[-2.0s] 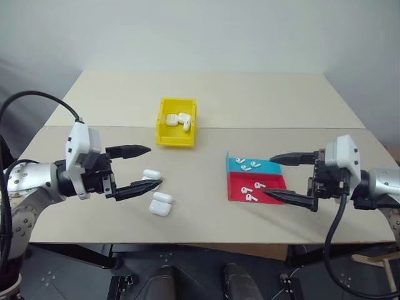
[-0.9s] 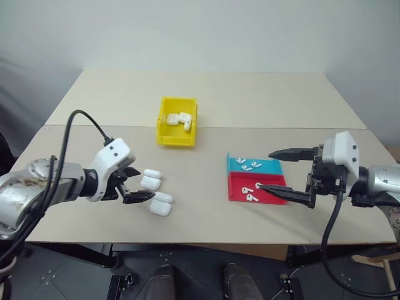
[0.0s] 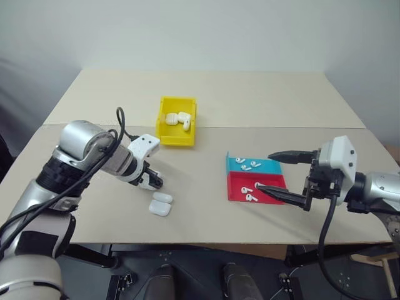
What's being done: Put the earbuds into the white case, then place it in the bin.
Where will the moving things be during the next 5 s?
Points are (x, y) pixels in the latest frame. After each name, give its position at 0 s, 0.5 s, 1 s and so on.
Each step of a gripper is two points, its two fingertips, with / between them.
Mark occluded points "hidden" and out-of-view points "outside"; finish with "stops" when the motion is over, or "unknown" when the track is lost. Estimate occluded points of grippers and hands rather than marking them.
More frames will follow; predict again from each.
white earbud case: (151, 181) (151, 181) (150, 181) (148, 179) (146, 178) (143, 177) stops
left gripper: (143, 171)/(162, 185) (139, 179)/(160, 188) (137, 182)/(160, 188) (136, 182)/(157, 187) (132, 183)/(153, 188) (126, 184)/(148, 189) (123, 184)/(145, 189) (125, 181)/(148, 187) (125, 180)/(145, 191) (125, 179)/(146, 189) (129, 174)/(144, 188)
right gripper: (267, 157)/(257, 187) (266, 156)/(255, 186) (266, 157)/(255, 187) (264, 159)/(253, 189) (264, 162)/(254, 192) (264, 162)/(253, 193) (262, 163)/(252, 195) stops

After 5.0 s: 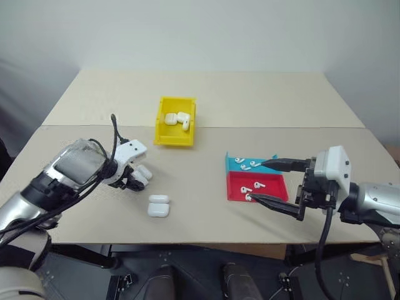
white earbud case: (141, 176) (156, 146) (189, 137) (203, 152) (208, 161) (212, 164) (212, 165) (211, 163) (212, 151) (223, 136) (225, 137)
white earbud: (251, 198) (254, 199) (252, 199) (251, 198) (251, 198) (251, 198) (251, 198) (252, 192) (253, 153) (252, 109) (243, 119)
left gripper: (129, 174)/(144, 188) (154, 145)/(166, 161) (187, 135)/(202, 156) (199, 148)/(214, 174) (204, 155)/(219, 183) (208, 158)/(223, 187) (209, 159)/(224, 188) (207, 157)/(223, 186) (208, 147)/(224, 175) (220, 135)/(234, 161) (222, 136)/(236, 162)
right gripper: (261, 164)/(249, 195) (258, 159)/(247, 191) (255, 151)/(245, 184) (259, 157)/(250, 188) (257, 183)/(255, 195) (251, 191)/(247, 202) (251, 194)/(247, 202) (251, 189)/(248, 195) (252, 150)/(248, 157) (250, 104)/(245, 114) (246, 106)/(240, 126)

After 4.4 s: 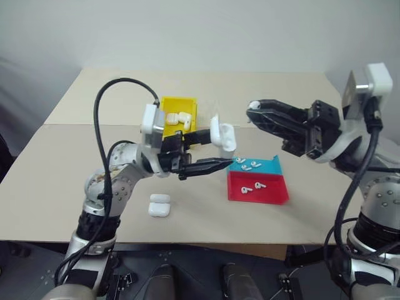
white earbud case: (223, 136) (225, 137) (227, 138) (219, 136) (215, 137) (213, 139) (211, 140) (211, 141) (214, 136) (232, 134) (236, 133)
white earbud: (254, 107) (245, 117) (237, 127) (223, 128) (218, 130) (216, 131) (214, 132) (214, 133) (219, 128) (236, 126) (241, 125)
white earbud: (255, 164) (255, 164) (255, 164) (255, 164) (254, 164) (252, 164) (251, 164) (252, 155) (259, 134) (262, 106) (250, 124)
left gripper: (219, 135)/(234, 161) (221, 136)/(236, 162) (223, 137)/(237, 163) (215, 134)/(229, 161) (211, 136)/(226, 163) (209, 137)/(224, 164) (207, 138)/(223, 165) (207, 139)/(223, 166) (210, 134)/(226, 162) (227, 133)/(242, 161) (232, 132)/(247, 159)
right gripper: (251, 103)/(246, 112) (247, 105)/(241, 124) (243, 108)/(235, 136) (259, 108)/(248, 136) (248, 148)/(249, 162) (249, 158)/(250, 167) (249, 162)/(251, 167) (250, 153)/(251, 158) (259, 130)/(256, 139) (262, 99)/(258, 108) (251, 117)/(246, 126)

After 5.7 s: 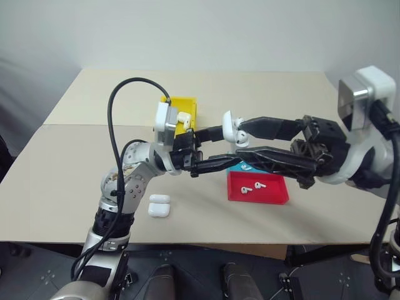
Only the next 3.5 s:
white earbud case: (236, 133) (238, 142) (240, 159) (231, 147) (209, 107) (174, 98) hidden (173, 131)
white earbud: (240, 124) (242, 134) (244, 149) hidden hidden hidden hidden hidden
white earbud: (242, 137) (244, 147) (247, 161) hidden hidden hidden hidden hidden
left gripper: (232, 131)/(246, 157) (234, 140)/(248, 165) (237, 153)/(248, 177) (226, 141)/(238, 161) (201, 107)/(219, 119) (163, 106)/(187, 108) (157, 111)/(186, 118) (152, 112)/(175, 128)
right gripper: (238, 126)/(235, 152) (242, 126)/(239, 142) (232, 136)/(230, 139) (239, 140)/(237, 144) (260, 114)/(258, 117) (243, 141)/(241, 144) stops

